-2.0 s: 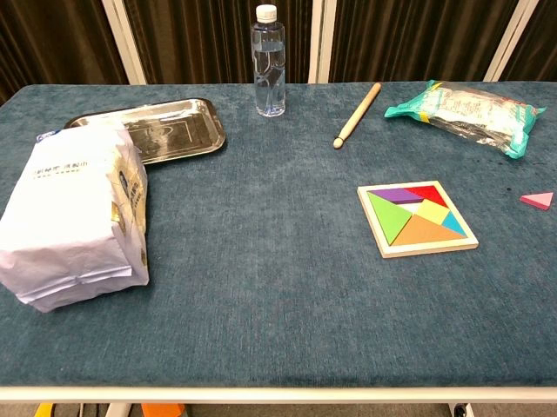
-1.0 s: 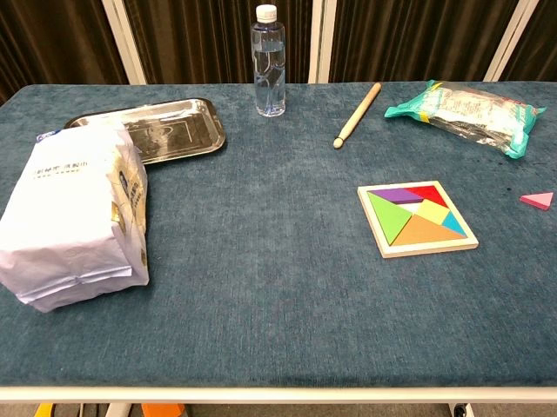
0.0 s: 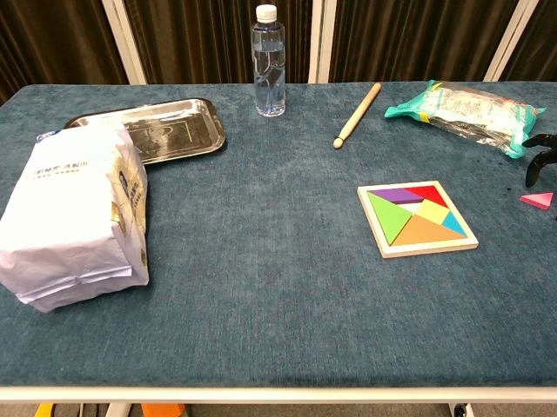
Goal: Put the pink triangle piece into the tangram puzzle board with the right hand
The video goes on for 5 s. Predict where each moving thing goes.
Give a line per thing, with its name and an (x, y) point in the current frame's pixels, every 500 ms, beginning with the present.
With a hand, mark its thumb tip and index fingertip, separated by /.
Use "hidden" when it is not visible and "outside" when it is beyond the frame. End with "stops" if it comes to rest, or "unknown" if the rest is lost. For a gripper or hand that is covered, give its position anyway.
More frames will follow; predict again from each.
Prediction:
pink triangle piece: (539, 200) (539, 200) (539, 201) (541, 202) (528, 189) (475, 169) (431, 187) (415, 197) stops
right robot hand: (555, 218)/(529, 185) (553, 216)/(532, 192) (550, 213)/(534, 194) (550, 211)/(537, 195) (537, 198)/(525, 182) (486, 176)/(470, 161) (442, 194)/(426, 180) (426, 204)/(410, 190) (423, 205)/(408, 190) stops

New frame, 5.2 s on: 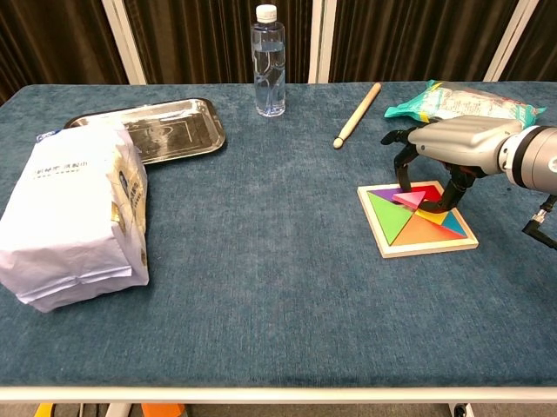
right robot hand: (420, 206)/(406, 191) (418, 207)/(405, 191) (421, 208)/(406, 194) (425, 203)/(402, 184) (424, 184)/(398, 153) (419, 192)/(376, 127) (416, 189)/(375, 125) (418, 195)/(377, 130) (427, 192)/(383, 126) (428, 203)/(382, 138) (422, 208)/(376, 143)

